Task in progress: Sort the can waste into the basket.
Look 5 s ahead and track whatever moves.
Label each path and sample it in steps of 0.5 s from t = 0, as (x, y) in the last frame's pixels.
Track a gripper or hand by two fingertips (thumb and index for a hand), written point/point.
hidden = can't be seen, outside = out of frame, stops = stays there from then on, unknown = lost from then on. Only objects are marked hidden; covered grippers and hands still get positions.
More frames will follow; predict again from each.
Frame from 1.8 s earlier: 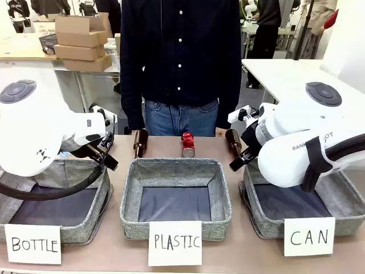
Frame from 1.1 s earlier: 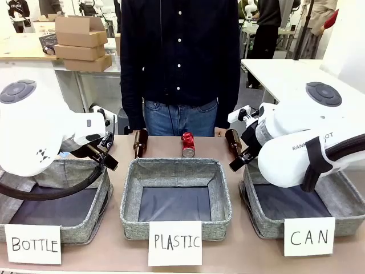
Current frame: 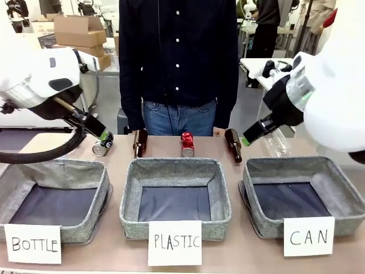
large clear plastic bottle: (278, 143) (278, 143) (278, 143) (279, 143) (282, 144) hidden hidden hidden (172, 200) (177, 199) (177, 199)
hand on the left: (141, 140)/(137, 146) (141, 140)/(137, 146) (141, 140)/(137, 146) (141, 140)/(137, 146) (142, 139)/(138, 145) (141, 138)/(137, 145) (141, 138)/(136, 144) (139, 136)/(134, 142) (136, 135)/(132, 141) stops
hand on the right: (215, 137)/(218, 143) (215, 137)/(218, 143) (224, 123)/(225, 131) (241, 123)/(248, 129) (265, 140)/(286, 140) outside outside outside (180, 160)/(183, 174) (190, 145)/(196, 156) (195, 141)/(200, 149)
robot's left gripper: (103, 136)/(78, 123) (109, 126)/(91, 121) (63, 88)/(72, 108) (59, 84)/(70, 108) (56, 83)/(67, 106) (58, 85)/(68, 107) (99, 114)/(84, 124) (106, 124)/(88, 128) (107, 128)/(88, 130) (115, 138)/(97, 138) (116, 145)/(100, 145)
robot's right gripper: (269, 131)/(246, 142) (267, 127)/(247, 124) (303, 105)/(311, 74) (304, 108)/(311, 75) (307, 107)/(315, 74) stops

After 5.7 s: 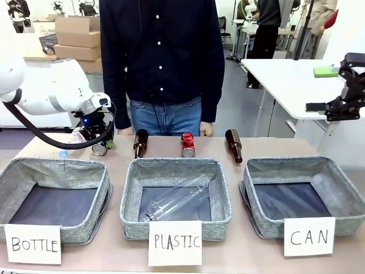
black drink can: (103, 143) (101, 134) (98, 126) (86, 140) (154, 128) (254, 134) (293, 166) (297, 184) (293, 198) (290, 209) (290, 209)
brown glass bottle: (140, 144) (140, 144) (140, 144) (146, 137) (153, 126) hidden hidden hidden hidden hidden hidden
hand on the left: (133, 138)/(128, 144) (139, 131)/(132, 137) (145, 124)/(135, 130) (154, 137)/(138, 142) (161, 124)/(146, 134) outside outside outside outside outside outside
hand on the right: (202, 136)/(206, 140) (205, 136)/(210, 141) (209, 136)/(213, 142) stops
robot's left gripper: (111, 146)/(102, 146) (112, 141)/(105, 141) (109, 127)/(106, 126) (96, 141)/(95, 138) (153, 129)/(154, 124) (282, 153)/(283, 142) (308, 184)/(307, 174) (306, 181)/(302, 167) (300, 185)/(296, 167) (276, 195)/(274, 174) (227, 185)/(221, 166)
robot's right gripper: (307, 107)/(315, 74) (307, 107)/(315, 74) (307, 107)/(315, 74) (307, 107)/(315, 74) (345, 89)/(352, 56) outside outside outside outside outside outside/(364, 98)

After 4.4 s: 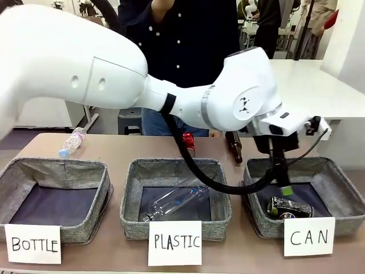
robot's left gripper: (288, 192)/(285, 171) (228, 187)/(223, 168) (227, 185)/(221, 166) (226, 182)/(219, 164) (216, 164)/(209, 158) (144, 127)/(143, 138) (139, 127)/(138, 138) (139, 127)/(138, 138) (139, 127)/(138, 138) (122, 122)/(122, 136) (100, 84)/(109, 107)
robot's right gripper: outside outside (313, 109)/(313, 80) (313, 109)/(313, 80) (310, 115)/(308, 87) (293, 121)/(289, 94) (266, 127)/(259, 103) (271, 123)/(266, 99) stops

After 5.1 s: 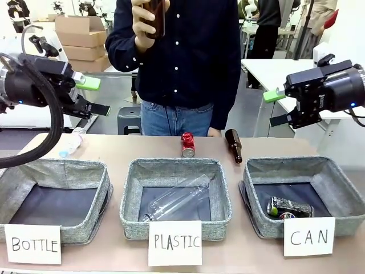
brown glass bottle: (154, 8) (153, 37) (81, 170) (65, 198) (63, 200) stops
crushed red can: (188, 144) (188, 144) (188, 144) (188, 144) (188, 144) (188, 144) (188, 144) (188, 144) (189, 145) (194, 141) (237, 139)
small water bottle with blue cap: (72, 143) (72, 143) hidden hidden hidden (72, 143) (72, 143) (72, 143) (140, 66) hidden hidden
hand on the left: (168, 2)/(151, 0) (164, 47)/(143, 27) (89, 163)/(71, 171) (89, 173)/(76, 184) (108, 155)/(99, 164) (128, 138)/(123, 144) (134, 134)/(127, 140) (86, 142)/(64, 140) (151, 70)/(132, 59) outside outside
hand on the right: (208, 137)/(212, 142) (209, 137)/(213, 142) (211, 136)/(215, 138) (207, 135)/(211, 138) (201, 135)/(205, 138) (194, 135)/(199, 139) (197, 135)/(202, 139) (210, 135)/(214, 139) (212, 136)/(216, 139) (210, 136)/(214, 139) (208, 137)/(213, 140)
robot's right gripper: (271, 123)/(266, 99) (271, 123)/(266, 99) (271, 124)/(264, 100) (244, 131)/(221, 124) (241, 131)/(219, 124) (217, 127)/(195, 122) (198, 144)/(177, 142) (194, 149)/(184, 149) (189, 145)/(187, 145) (194, 144)/(185, 144) (230, 130)/(220, 130)

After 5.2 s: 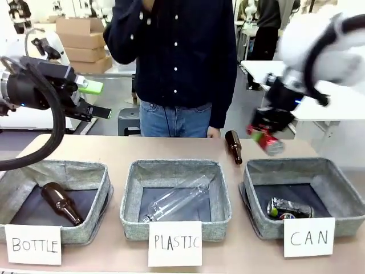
crushed red can: (265, 139) (298, 166) (281, 175) (273, 187) (277, 193) stops
small water bottle with blue cap: hidden (147, 156) (142, 198) stops
brown glass bottle: (234, 145) (234, 145) (234, 145) (234, 145) (234, 145) (234, 145) (234, 145) hidden hidden hidden (124, 31)
hand on the left: outside (157, 154)/(136, 166) (158, 135)/(150, 142) (145, 121)/(143, 128) (133, 138)/(129, 144) (141, 138)/(136, 144) (151, 131)/(147, 139) (159, 116)/(155, 125) (165, 56)/(158, 58) outside (125, 25)/(113, 18)
hand on the right: (208, 138)/(212, 141) (210, 135)/(214, 136) (207, 135)/(212, 138) (202, 136)/(207, 140) (202, 136)/(207, 138) (214, 139)/(224, 141) (224, 146)/(241, 147) outside outside (192, 17)/(197, 2) (210, 111)/(214, 110)
robot's right gripper: (263, 138)/(252, 137) (298, 166)/(284, 165) (302, 162)/(281, 160) (300, 157)/(278, 152) (285, 118)/(280, 95) (282, 123)/(276, 101) stops

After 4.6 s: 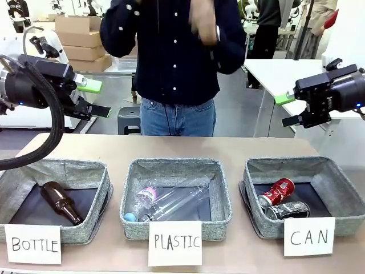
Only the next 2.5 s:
brown glass bottle: (61, 202) (61, 202) (56, 204) (39, 211) (34, 213) (35, 213)
brown glass bottle: hidden (124, 31) (93, 153) (74, 202) stops
hand on the left: outside (125, 25)/(113, 18) (101, 146)/(81, 154) (90, 171)/(70, 180) (136, 134)/(131, 139) (134, 136)/(129, 142)
hand on the right: (192, 17)/(197, 2) (214, 134)/(218, 137) (208, 134)/(212, 137) (205, 134)/(209, 136) (199, 135)/(204, 139) (201, 135)/(205, 138)

